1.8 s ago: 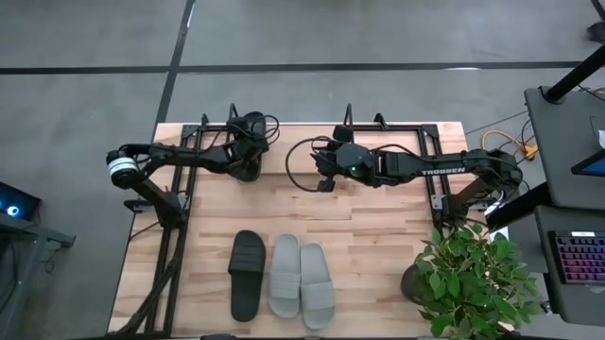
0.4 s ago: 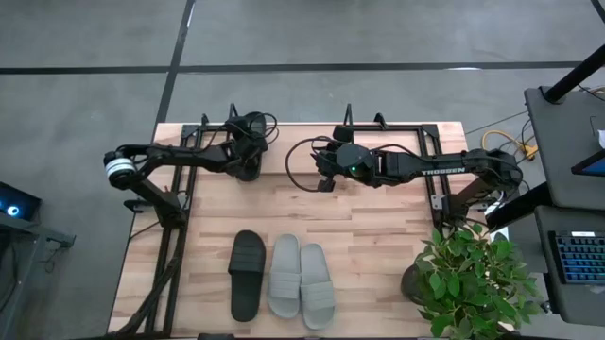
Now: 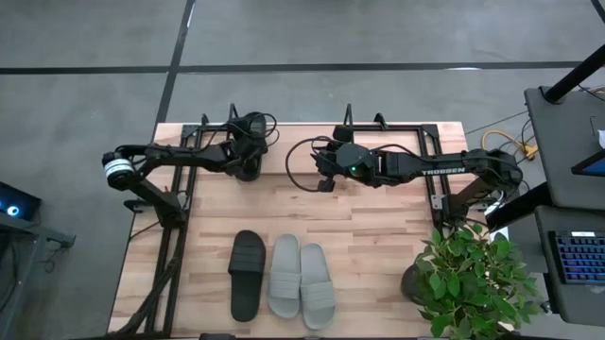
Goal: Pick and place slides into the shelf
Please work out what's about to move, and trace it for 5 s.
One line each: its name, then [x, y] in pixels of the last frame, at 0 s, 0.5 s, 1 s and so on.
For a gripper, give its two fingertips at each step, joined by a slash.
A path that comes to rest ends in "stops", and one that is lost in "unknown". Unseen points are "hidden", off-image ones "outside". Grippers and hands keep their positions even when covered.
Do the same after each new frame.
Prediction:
robot's left gripper: [248, 130]/[250, 137] [248, 130]/[250, 137] [255, 137]/[256, 145] [263, 145]/[264, 154] [268, 152]/[269, 160] [270, 174]/[269, 183] [270, 194]/[270, 203] [276, 218]/[276, 228] [284, 240]/[284, 250] [277, 256]/[277, 266] [265, 272]/[266, 283]
robot's right gripper: [311, 153]/[312, 148] [311, 153]/[312, 149] [311, 153]/[312, 149] [312, 152]/[313, 148] [312, 150]/[314, 146] [313, 152]/[315, 148] [318, 160]/[319, 156] [326, 167]/[327, 163] [326, 181]/[327, 177] [324, 191]/[325, 187] [323, 195]/[325, 191]

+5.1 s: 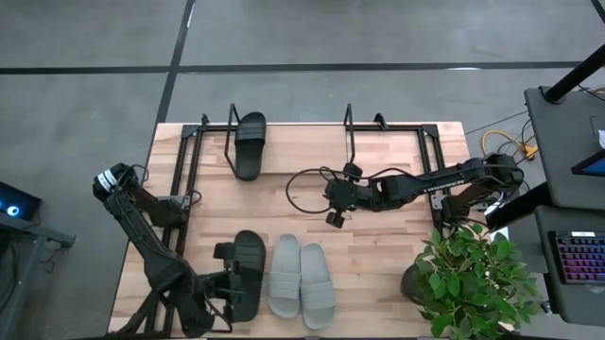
black slide sandal: [247, 275] [247, 275] [247, 275] [247, 275] [247, 275] [247, 275] [247, 275] [247, 275] [247, 270] [251, 258] [257, 241]
robot's left gripper: [260, 271]/[261, 282] [253, 269]/[254, 279] [244, 274]/[244, 283] [239, 264]/[240, 273] [240, 262]/[241, 270] [240, 260]/[241, 268] [242, 256]/[244, 263] [243, 259]/[243, 260] [239, 254]/[239, 254] [247, 236]/[247, 236] [254, 221]/[254, 221]
robot's right gripper: [323, 195]/[325, 191] [323, 195]/[325, 191] [323, 194]/[325, 191] [323, 194]/[325, 191] [323, 194]/[325, 191] [323, 194]/[325, 191] [323, 194]/[325, 191] [323, 194]/[325, 191] [323, 194]/[325, 190] [323, 195]/[325, 190] [306, 200]/[307, 195]

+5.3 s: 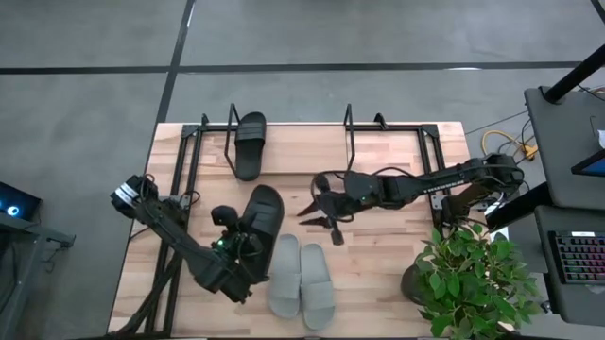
black slide sandal: [259, 233] [263, 219] [266, 208] [269, 201] [273, 194] [274, 187] [274, 183] stops
robot's left gripper: [256, 213]/[256, 213] [260, 194]/[260, 194] [266, 194]/[266, 194] [273, 195]/[273, 195] [270, 182]/[270, 182] [268, 167]/[268, 167] [268, 166]/[268, 166] [270, 166]/[270, 166] [270, 166]/[270, 166] [273, 167]/[273, 167] [276, 168]/[276, 168]
robot's right gripper: [299, 221]/[297, 215] [298, 210]/[297, 205] [297, 213]/[295, 198] [296, 211]/[294, 195] [299, 212]/[298, 197] [299, 204]/[302, 190] [303, 192]/[305, 181] [295, 196]/[297, 186] [287, 196]/[289, 186] [287, 195]/[289, 186] [289, 191]/[289, 188]

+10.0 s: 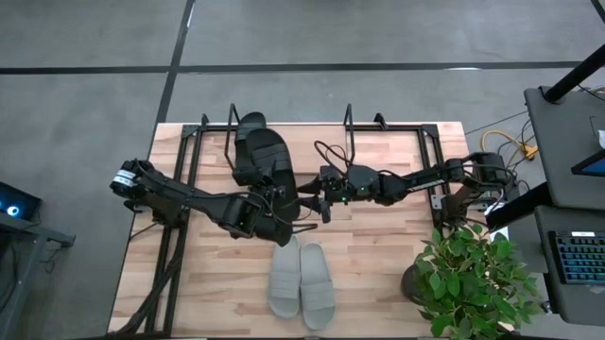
black slide sandal: [274, 176] [275, 173] [275, 171] [275, 170] [274, 169] [273, 165] [274, 160] [275, 154] [276, 149] [277, 146] [278, 143]
robot's left gripper: [274, 158]/[274, 158] [274, 156]/[274, 156] [275, 155]/[275, 155] [274, 153]/[274, 154] [267, 147]/[275, 154] [260, 139]/[268, 149] [270, 148]/[277, 159] [272, 161]/[278, 173] [261, 190]/[265, 194] [275, 254]/[275, 254] [259, 169]/[259, 169]
robot's right gripper: [294, 201]/[295, 191] [294, 200]/[295, 191] [294, 197]/[295, 193] [294, 195]/[295, 192] [294, 192]/[294, 190] [294, 187]/[294, 185] [294, 183]/[295, 181] [296, 171]/[296, 169] stops

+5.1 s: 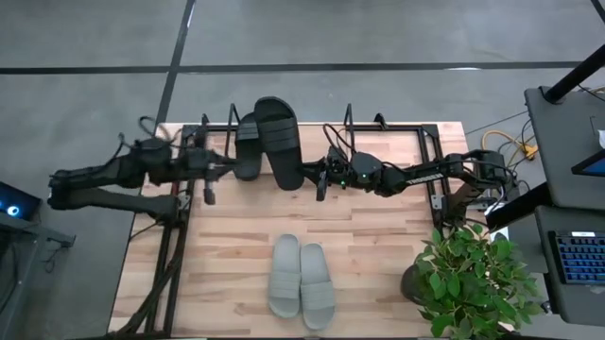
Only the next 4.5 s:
robot's left gripper: [244, 163]/[244, 163] [230, 174]/[230, 174] [230, 178]/[230, 178] [244, 178]/[244, 178] [243, 177]/[243, 177] [241, 176]/[241, 176] [241, 175]/[241, 175] [241, 176]/[241, 176] [242, 177]/[242, 177] [249, 175]/[251, 184]
robot's right gripper: [297, 167]/[298, 165] [298, 159]/[299, 158] [283, 166]/[284, 165] [286, 165]/[287, 164] [292, 166]/[293, 166] [292, 161]/[293, 161] [292, 161]/[293, 161] [279, 164]/[281, 164] stops

